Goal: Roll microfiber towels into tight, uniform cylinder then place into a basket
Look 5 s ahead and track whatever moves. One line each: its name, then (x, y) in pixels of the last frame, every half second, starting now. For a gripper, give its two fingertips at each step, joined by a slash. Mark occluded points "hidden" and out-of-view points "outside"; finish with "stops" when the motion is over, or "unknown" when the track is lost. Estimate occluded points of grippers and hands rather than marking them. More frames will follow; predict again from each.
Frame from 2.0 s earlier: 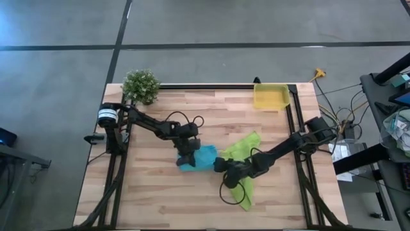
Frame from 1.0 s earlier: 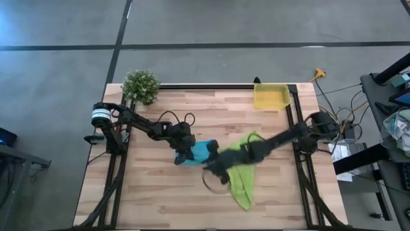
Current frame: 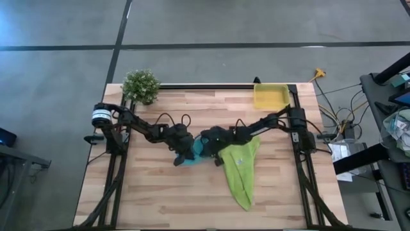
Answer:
robot's left gripper: (192, 160)/(192, 160) (190, 161)/(190, 161) (181, 157)/(179, 162) (181, 160)/(179, 165) (182, 163)/(179, 164) (177, 160)/(172, 160) (181, 161)/(177, 161) (184, 161)/(180, 162) (181, 165)/(180, 165) (180, 169)/(180, 169) (181, 173)/(181, 173)

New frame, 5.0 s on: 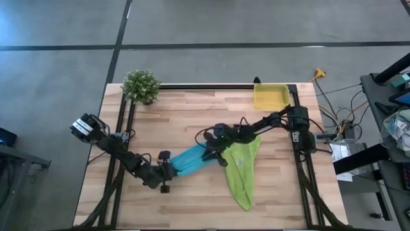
blue microfiber towel: (192, 159) (190, 162) (190, 163) (188, 166) (187, 169) (185, 173) (182, 178) (181, 176) (178, 178) stops
green microfiber towel: (241, 168) (241, 168) (241, 168) (240, 168) (237, 171) (235, 176) (234, 180) stops
robot's left gripper: (181, 173)/(181, 173) (179, 175)/(179, 175) (178, 175)/(178, 175) (176, 178)/(176, 178) (176, 180)/(176, 180) (174, 183)/(174, 183) (170, 190)/(170, 190) (168, 191)/(168, 191) (166, 194)/(166, 194) (166, 193)/(164, 198) (164, 192)/(162, 198)
robot's right gripper: (202, 160)/(201, 159) (210, 163)/(206, 157) (213, 163)/(211, 160) (212, 165)/(209, 164) (206, 164)/(203, 164) (205, 173)/(204, 173) (199, 172)/(199, 172) (199, 170)/(199, 170) (197, 169)/(197, 169) stops

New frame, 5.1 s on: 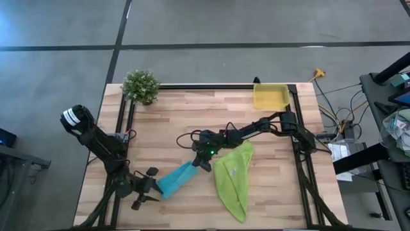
robot's left gripper: (163, 194)/(160, 201) (165, 184)/(163, 191) (173, 184)/(169, 193) (167, 181)/(160, 183) (166, 193)/(159, 193) (168, 194)/(161, 194) (169, 192)/(162, 192) (167, 190)/(165, 191) (166, 188)/(166, 188) (170, 191)/(170, 191) (173, 193)/(173, 193)

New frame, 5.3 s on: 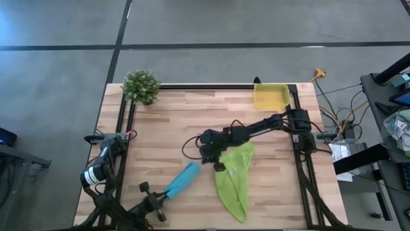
blue microfiber towel: (183, 180) (183, 181) (183, 178) (183, 177) (183, 178) (181, 180) (182, 179) (190, 158) (222, 113) (258, 91) (270, 92)
robot's left gripper: (169, 192)/(169, 192) (171, 194)/(171, 194) (171, 191)/(171, 191) (173, 187)/(173, 187) (174, 187)/(174, 187) (174, 187)/(174, 187) (174, 189)/(174, 190) (168, 185)/(171, 192) (170, 171)/(173, 177) (171, 166)/(174, 172) (171, 166)/(175, 172)
robot's right gripper: (202, 164)/(202, 164) (202, 166)/(202, 165) (200, 172)/(200, 172) (196, 169)/(190, 162) (193, 173)/(185, 165) (188, 173)/(182, 167) (187, 171)/(185, 170) (197, 150)/(197, 150) (223, 111)/(223, 111) (267, 82)/(267, 82) (277, 88)/(277, 88)

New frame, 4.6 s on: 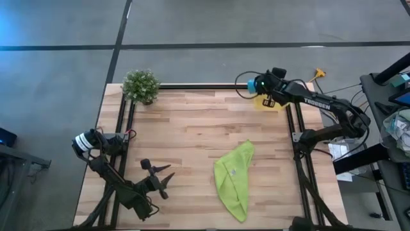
blue microfiber towel: (265, 87) (272, 94) (272, 101) (266, 107) (256, 115) (251, 121) (247, 129) (244, 139) (237, 141) (231, 143) (229, 144)
yellow plastic basket: (272, 96) (272, 96) (272, 98) (268, 104) (256, 112) (251, 118) (247, 126) (243, 136) (237, 139) (231, 140) (230, 144)
robot's left gripper: (171, 165)/(174, 172) (171, 166)/(175, 172) (171, 166)/(175, 172) (172, 167)/(175, 173) (171, 167)/(175, 173) (172, 165)/(175, 172) (183, 154)/(186, 161) (199, 144)/(199, 148) (209, 140)/(209, 142) (213, 141)/(213, 145) (218, 141)/(218, 150)
robot's right gripper: (270, 84)/(270, 84) (276, 89)/(276, 89) (274, 103)/(274, 103) (268, 111)/(268, 110) (255, 119)/(255, 118) (254, 130)/(255, 127) (241, 134)/(242, 129) (243, 145)/(243, 139) (237, 144)/(237, 140) (234, 149)/(234, 148) (231, 146)/(231, 145)

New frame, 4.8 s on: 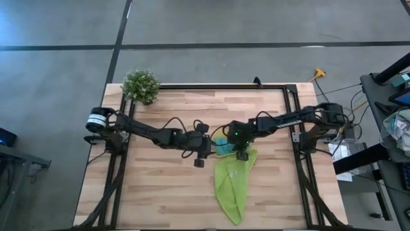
blue microfiber towel: (230, 145) (229, 143) (228, 138) (227, 135) (227, 137) (227, 141) (227, 151) (227, 153) stops
yellow plastic basket: (230, 143) (229, 144) (229, 144) (229, 144) (229, 144) (229, 144) (229, 146) (228, 151) (227, 150) stops
robot's left gripper: (216, 143)/(215, 150) (220, 138)/(220, 149) (223, 131)/(223, 144) (221, 125)/(222, 138) (221, 125)/(222, 138) (217, 137)/(217, 142) (215, 152)/(215, 153) (214, 156)/(214, 157) (210, 151)/(208, 157) (210, 149)/(208, 157) (213, 147)/(211, 155)
robot's right gripper: (232, 149)/(232, 148) (230, 145)/(230, 143) (228, 137)/(229, 136) (228, 144)/(228, 143) (232, 145)/(231, 144) (235, 144)/(235, 143) (236, 152)/(235, 151) (236, 151)/(235, 150) (237, 153)/(236, 152) (231, 152)/(231, 151) (231, 157)/(231, 156)

